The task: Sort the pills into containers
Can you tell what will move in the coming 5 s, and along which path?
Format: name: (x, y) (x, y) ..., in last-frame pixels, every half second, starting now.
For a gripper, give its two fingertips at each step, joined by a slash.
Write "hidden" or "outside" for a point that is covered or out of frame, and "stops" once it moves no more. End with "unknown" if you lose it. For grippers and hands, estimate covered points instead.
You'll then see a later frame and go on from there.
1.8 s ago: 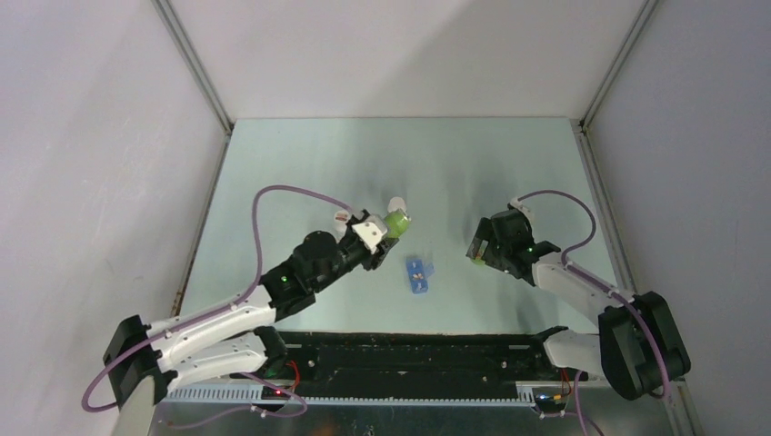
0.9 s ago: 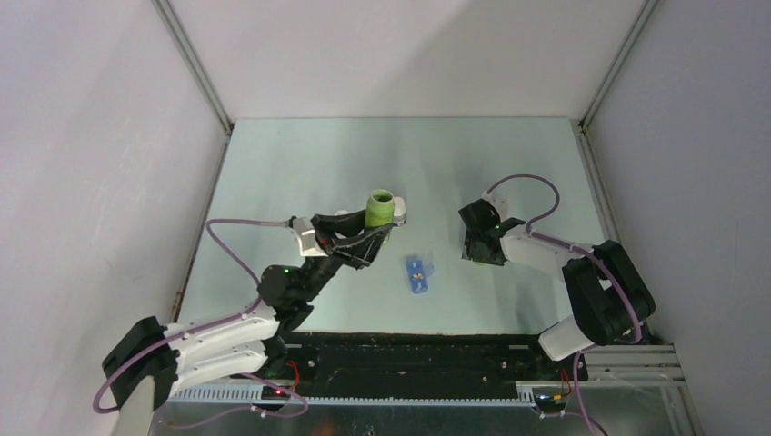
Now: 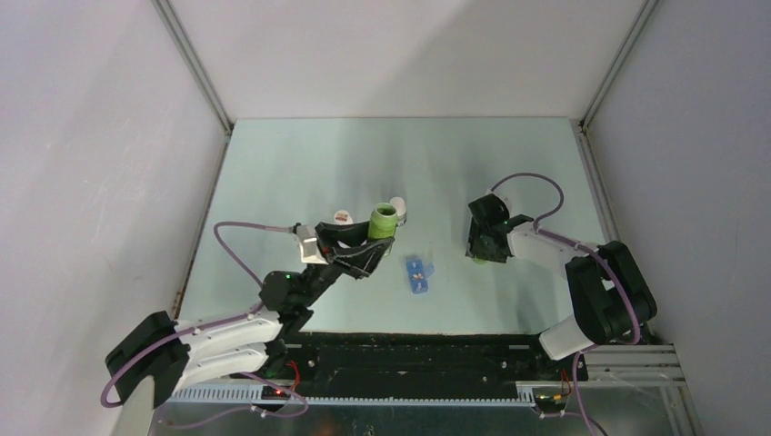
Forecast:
green pill bottle: (382, 224) (389, 230) (400, 237) (400, 250) (399, 252) (398, 256) (396, 258) (393, 258) (390, 256) (391, 260) (393, 263)
green bottle cap: (479, 258) (456, 229) (433, 235) (421, 238) (419, 242) (416, 246) (413, 249) (408, 249) (403, 248) (407, 252) (411, 254)
robot's left gripper: (381, 221)/(391, 234) (387, 227)/(396, 241) (397, 231)/(405, 248) (399, 242)/(405, 260) (400, 244)/(406, 263) (401, 249)/(406, 268) (402, 257)/(405, 276) (395, 251)/(401, 268) (391, 250)/(398, 266) (394, 253)/(400, 270) (397, 258)/(401, 276)
robot's right gripper: (472, 254)/(489, 257) (451, 233)/(465, 233) (430, 241)/(438, 235) (419, 245)/(426, 238) (417, 248)/(425, 241) (415, 254)/(422, 246) (412, 263)/(418, 253) (401, 253)/(413, 246) (397, 250)/(412, 247) (402, 258)/(413, 250) (406, 264)/(414, 253)

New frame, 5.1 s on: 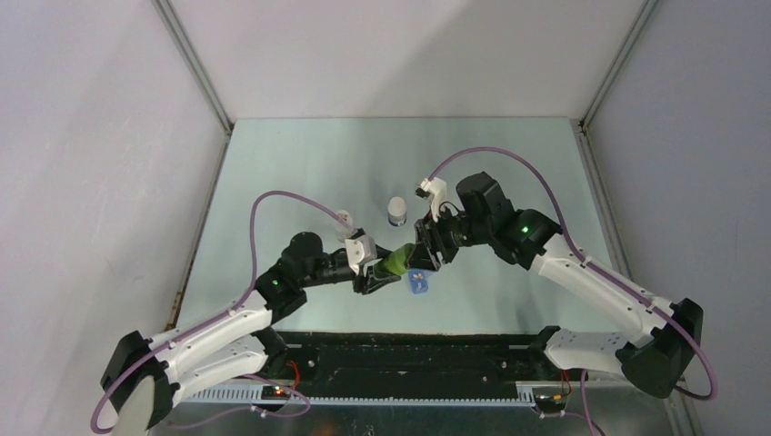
robot's right gripper: (406, 264)/(414, 252) (406, 268)/(411, 252) (404, 265)/(413, 249) (396, 254)/(412, 247) (397, 245)/(412, 243) (399, 251)/(411, 241) (414, 256)/(419, 239) (412, 256)/(418, 240) (410, 255)/(416, 239) (405, 258)/(413, 246) (392, 255)/(408, 251)

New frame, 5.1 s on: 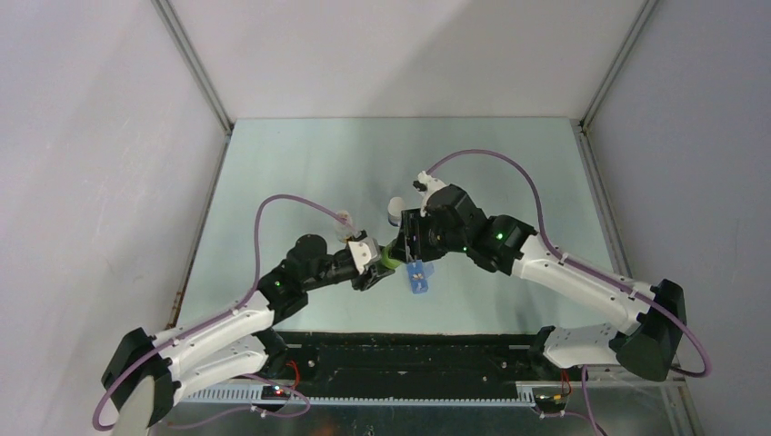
robot's right gripper: (392, 253)/(408, 250) (392, 247)/(408, 245) (392, 236)/(420, 237) (401, 231)/(431, 224) (407, 262)/(424, 237) (403, 263)/(413, 247) (403, 259)/(423, 237) (404, 258)/(416, 246) (395, 247)/(412, 240) (395, 233)/(426, 231) (404, 250)/(429, 233)

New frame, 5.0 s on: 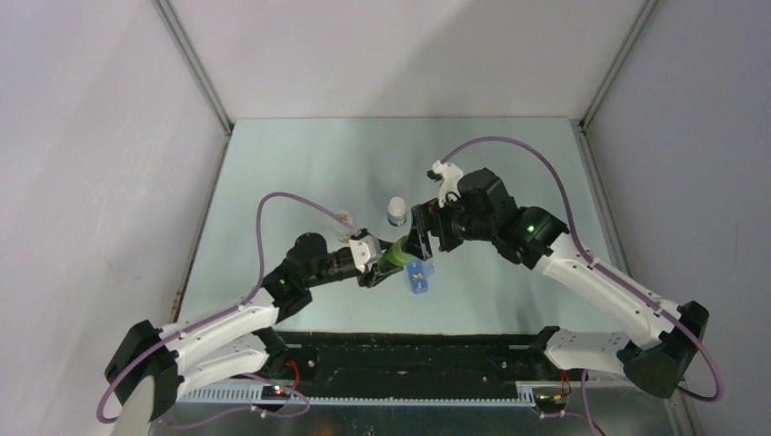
robot's right gripper: (404, 247)/(430, 232) (398, 255)/(411, 245) (390, 233)/(419, 236) (408, 241)/(436, 228) (419, 271)/(436, 244) (414, 265)/(424, 251) (387, 230)/(417, 230) (406, 242)/(429, 226) (402, 273)/(416, 244) (405, 267)/(413, 249) (391, 251)/(409, 245)

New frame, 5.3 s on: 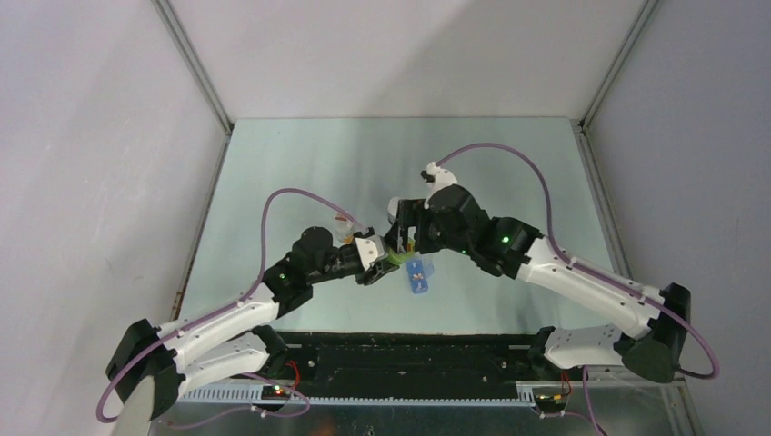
robot's right gripper: (386, 238)/(414, 234) (406, 259)/(429, 239) (402, 268)/(414, 250) (386, 247)/(415, 243) (399, 241)/(428, 226) (403, 259)/(420, 238) (401, 245)/(409, 240) (401, 227)/(433, 224) (406, 259)/(424, 238) (401, 266)/(410, 251) (388, 253)/(404, 247)

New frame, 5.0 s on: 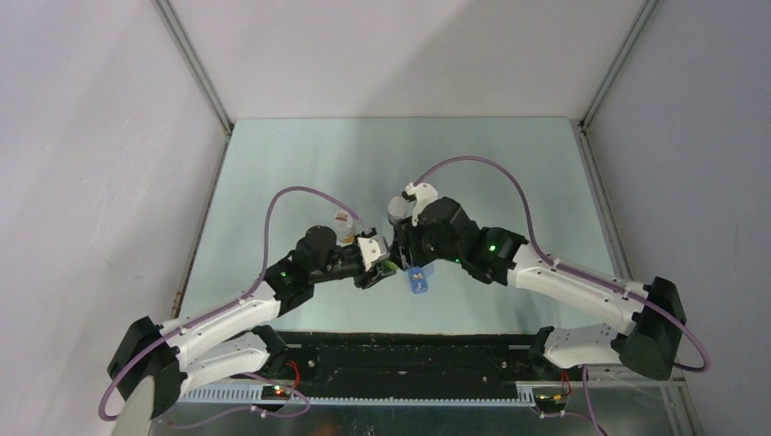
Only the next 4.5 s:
robot's right gripper: (389, 255)/(404, 247) (391, 236)/(425, 232) (401, 269)/(418, 244) (395, 256)/(405, 244) (390, 231)/(424, 226) (410, 259)/(430, 236) (400, 263)/(410, 244) (393, 249)/(401, 236) (392, 230)/(418, 223) (401, 255)/(417, 235)

